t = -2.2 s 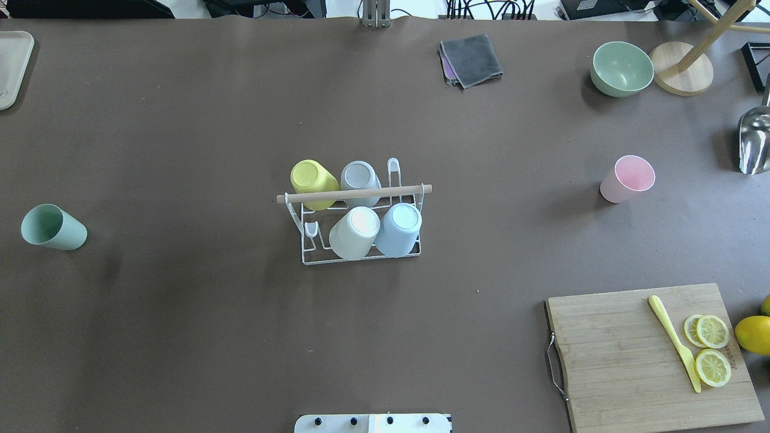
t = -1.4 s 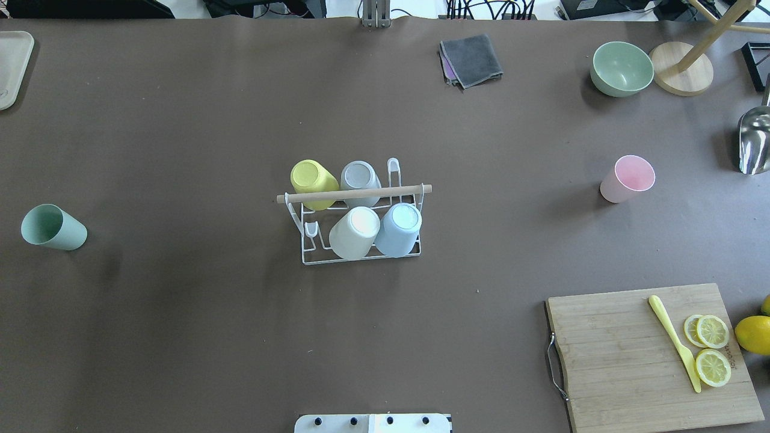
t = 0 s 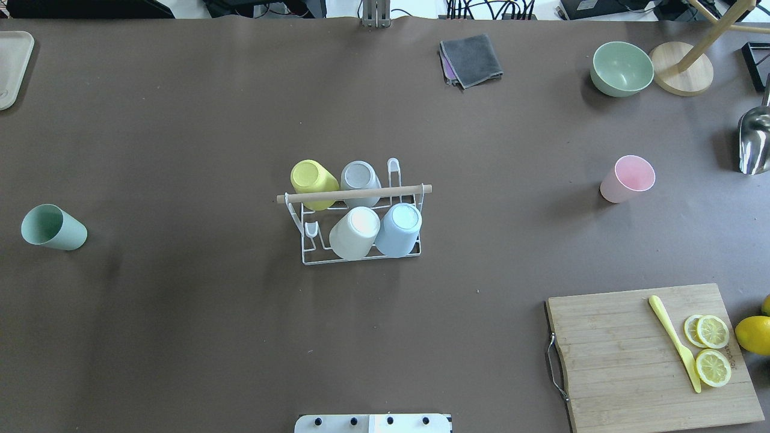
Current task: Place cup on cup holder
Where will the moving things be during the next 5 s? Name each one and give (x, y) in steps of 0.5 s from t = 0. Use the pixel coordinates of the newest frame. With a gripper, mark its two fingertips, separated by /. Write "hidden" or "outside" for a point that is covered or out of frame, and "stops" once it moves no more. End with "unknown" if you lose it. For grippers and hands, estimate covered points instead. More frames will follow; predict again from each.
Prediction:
robot's left gripper: outside outside outside outside outside outside outside outside/(23, 128) (7, 142)/(54, 149) (26, 166)/(71, 174) (41, 185)/(85, 193)
robot's right gripper: outside outside (743, 130)/outside (683, 110)/(729, 106) (633, 90)/(677, 80) (595, 101)/(633, 80) (582, 118)/(612, 88) (572, 126)/(593, 90) (571, 144)/(581, 106) (581, 158)/(583, 121) (584, 177)/(580, 141)

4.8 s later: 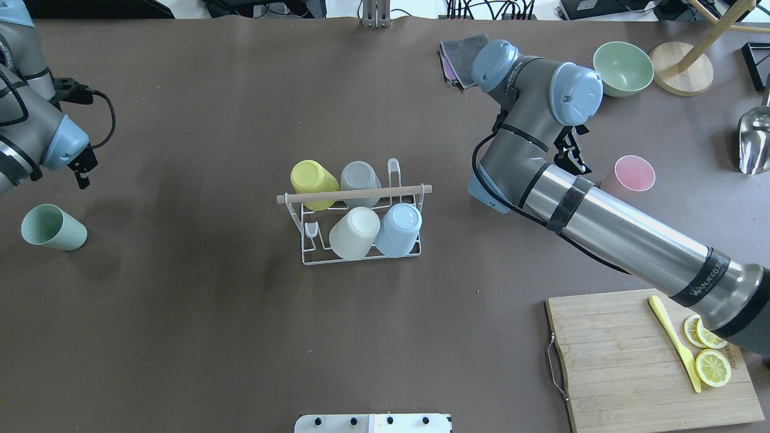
pink cup: (628, 179) (628, 179) (628, 179) (628, 179) (628, 179) (631, 179) (633, 179) (633, 179) (636, 179) (640, 179) (644, 182)
robot's left gripper: (38, 178)/(82, 186) (39, 190)/(82, 198) (48, 200)/(90, 209) (49, 209)/(90, 219) (56, 215)/(97, 225) (54, 220)/(94, 232) (51, 224)/(91, 237) (51, 229)/(91, 242) (51, 233)/(91, 247) (50, 235)/(90, 250) (47, 236)/(86, 251)
robot's right gripper: (585, 171)/(583, 134) (584, 183)/(579, 147) (592, 189)/(588, 152) (606, 200)/(603, 162) (610, 205)/(606, 166) (616, 207)/(612, 168) (622, 205)/(618, 167) (628, 205)/(623, 167) (632, 205)/(627, 166) (638, 204)/(634, 166) (644, 203)/(640, 165)

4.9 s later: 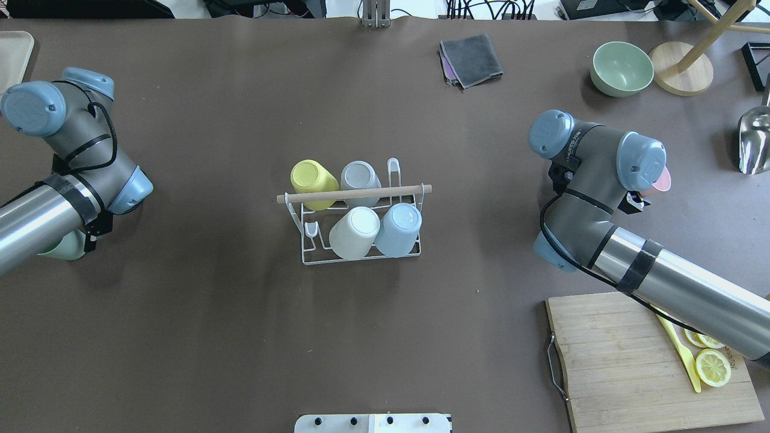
green cup: (55, 238) (54, 238) (52, 239) (50, 239) (48, 239) (30, 224) (3, 183) hidden hidden hidden (93, 66)
pink cup: (644, 182) (647, 184) (657, 173) (669, 160) (680, 148) (701, 125) hidden hidden (651, 84) (631, 75) (593, 62)
robot's left gripper: (47, 236)/(86, 251) (45, 236)/(85, 252) (44, 238)/(83, 253) (42, 240)/(81, 255) (44, 244)/(73, 256) (23, 235)/(52, 247) outside/(9, 200) outside outside (33, 88)/(69, 106) (88, 54)/(121, 72)
robot's right gripper: (644, 203)/(639, 165) (649, 204)/(645, 167) (651, 200)/(648, 171) (659, 185)/(656, 155) (678, 165)/(679, 134) (691, 144)/(706, 112) (679, 126)/(710, 100) (659, 111)/(695, 93) (633, 103)/(667, 93) (602, 91)/(632, 82) (561, 77)/(588, 65)

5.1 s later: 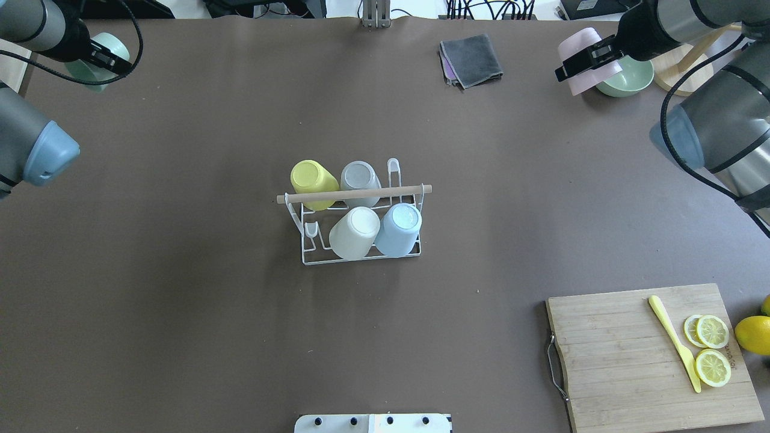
green cup: (97, 61) (141, 21) (210, 28) (254, 88) (264, 155) (266, 191) (276, 200) (286, 202) (296, 203) (305, 203) (307, 204)
pink cup: (588, 61) (553, 54) (532, 35) (498, 26) (453, 53) (440, 68) (439, 88) (426, 105) (408, 120) (391, 136) (391, 138)
robot's left gripper: (93, 48)/(126, 67) outside/(169, 17) (211, 30)/(248, 47) (246, 76)/(285, 91) (261, 143)/(300, 159) (256, 173)/(295, 190) (266, 185)/(304, 202) (275, 184)/(313, 200) (288, 185)/(326, 201) (295, 187)/(332, 203) (295, 189)/(332, 205)
robot's right gripper: (556, 76)/(584, 64) (523, 70)/(546, 56) (502, 49)/(523, 32) (469, 40)/(488, 15) (417, 72)/(435, 44) (410, 78)/(423, 51) (422, 104)/(425, 72) (390, 135)/(393, 101) (375, 145)/(379, 112) (371, 158)/(375, 124) (372, 159)/(376, 126)

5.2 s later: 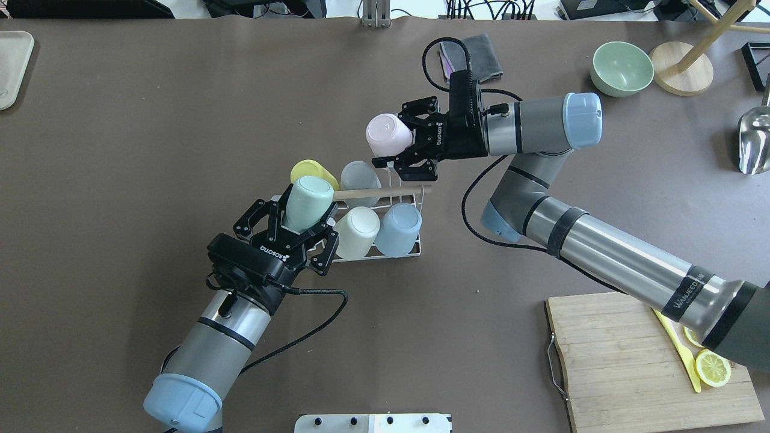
green cup: (308, 204) (310, 204) (310, 205) (310, 207) (311, 216) (313, 233) stops
pink cup: (391, 138) (388, 143) (389, 144) (390, 146) (392, 156) (395, 174) stops
robot's left gripper: (297, 188)/(333, 205) (299, 188)/(336, 204) (299, 189)/(335, 205) (299, 190)/(335, 206) (295, 191)/(336, 209) (288, 189)/(338, 211) (274, 151)/(328, 173) (197, 9)/(261, 36) outside outside (86, 0)/(140, 32)
robot's right gripper: (371, 160)/(375, 127) (369, 165)/(372, 131) (370, 167)/(373, 133) (371, 169)/(374, 135) (377, 171)/(381, 127) (379, 169)/(383, 124) (384, 156)/(388, 111) (403, 118)/(411, 76) (431, 98)/(445, 63) (478, 89)/(500, 65) (528, 89)/(560, 74)

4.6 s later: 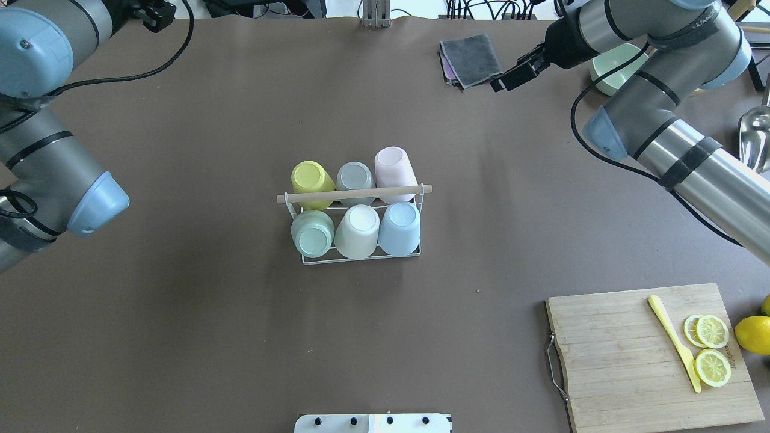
robot's left gripper: outside (80, 17)/(132, 47) (14, 55)/(68, 76) outside outside outside outside outside outside outside outside
robot's right gripper: (493, 86)/(519, 65) (542, 92)/(576, 79) (592, 111)/(633, 104) (663, 134)/(711, 134) (764, 176)/outside outside outside outside outside outside outside

